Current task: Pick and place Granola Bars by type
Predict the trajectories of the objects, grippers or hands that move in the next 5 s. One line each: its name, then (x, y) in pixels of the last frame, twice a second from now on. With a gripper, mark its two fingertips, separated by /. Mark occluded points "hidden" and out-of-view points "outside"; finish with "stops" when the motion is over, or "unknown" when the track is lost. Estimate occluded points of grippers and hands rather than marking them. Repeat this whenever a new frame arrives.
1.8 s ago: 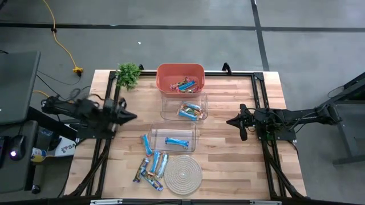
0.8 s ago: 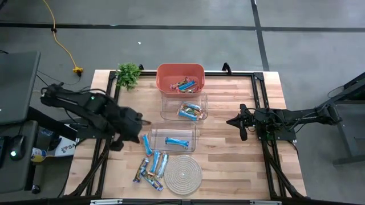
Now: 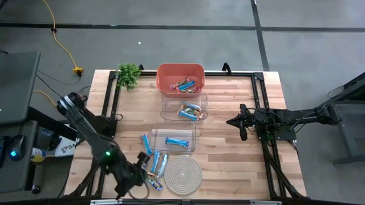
dark blue granola bar: (152, 181) (152, 181) (152, 181) hidden hidden hidden hidden hidden (182, 166) (200, 134) (180, 100)
robot's left gripper: (144, 179)/(144, 179) (150, 181)/(149, 183) (156, 178)/(151, 184) (159, 181)/(153, 187) (159, 181)/(153, 186) (159, 182)/(154, 186) (155, 181)/(153, 183) (138, 188)/(136, 189) (172, 171)/(169, 173) (210, 133)/(209, 137) (187, 95)/(186, 98)

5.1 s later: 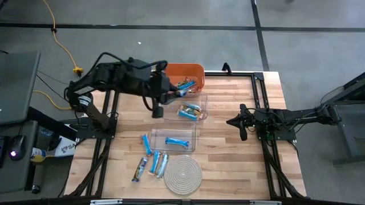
dark blue granola bar: (174, 94) (173, 110) (172, 126) (171, 133) (174, 132) stops
robot's left gripper: (181, 92)/(181, 96) (174, 108)/(174, 109) (177, 130)/(177, 132) (175, 133)/(175, 135) (175, 132)/(174, 137) (181, 122)/(180, 130) (153, 105)/(156, 110) (127, 110)/(132, 113) (131, 128)/(135, 132) (133, 135)/(136, 139) (138, 138)/(139, 143)

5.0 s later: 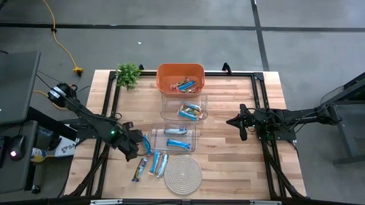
light blue granola bar: (147, 145) (147, 146) (147, 147) (148, 148) (148, 149) (149, 150) (150, 150) (150, 150) (151, 150) (151, 151) (150, 156)
robot's left gripper: (138, 138)/(139, 143) (143, 138)/(143, 143) (145, 141)/(143, 147) (146, 141)/(145, 146) (150, 148)/(146, 152) (152, 148)/(147, 152) (152, 148)/(147, 151) (153, 147)/(149, 149) (153, 147)/(150, 148) (153, 146)/(151, 147) (144, 154)/(142, 156)

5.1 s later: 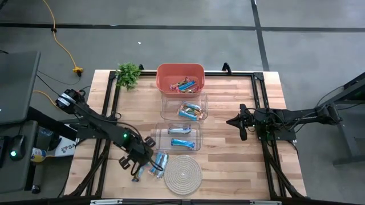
light blue granola bar: (149, 157) (164, 170) (184, 151) (189, 126) (188, 86) (185, 51) (178, 58) (176, 74) (176, 79) (176, 85) (176, 89)
robot's left gripper: (144, 157)/(142, 159) (166, 167)/(164, 170) (185, 149)/(185, 152) (191, 125)/(191, 128) (193, 80)/(194, 83) (184, 48)/(185, 49) (179, 63)/(180, 64) (174, 74)/(174, 76) (172, 79)/(172, 81) (173, 79)/(173, 83) (174, 70)/(175, 76)

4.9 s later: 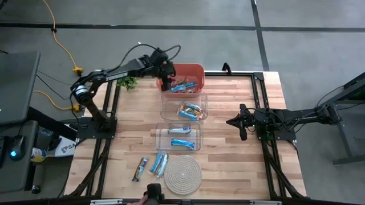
robot's left gripper: (174, 74)/(174, 80) (157, 63)/(160, 69) (130, 76)/(132, 77) (113, 98)/(116, 99) (120, 108)/(122, 108) (127, 104)/(127, 105) (138, 106)/(136, 107) (150, 142)/(150, 145) (143, 171)/(148, 173) (132, 168)/(138, 170) (137, 165)/(143, 167)

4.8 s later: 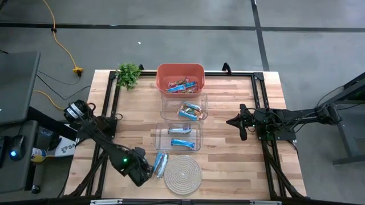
dark blue granola bar: hidden hidden hidden (140, 170) (140, 170) (140, 170) (140, 170) (143, 162) (146, 154) (152, 143) (163, 125)
robot's left gripper: (138, 167)/(144, 170) (137, 165)/(143, 167) (138, 165)/(144, 168) (140, 165)/(146, 168) (139, 166)/(145, 169) (139, 167)/(143, 169) (139, 167)/(143, 169) (140, 168)/(143, 169) (146, 157)/(148, 158) (154, 138)/(155, 141) (168, 117)/(169, 120)

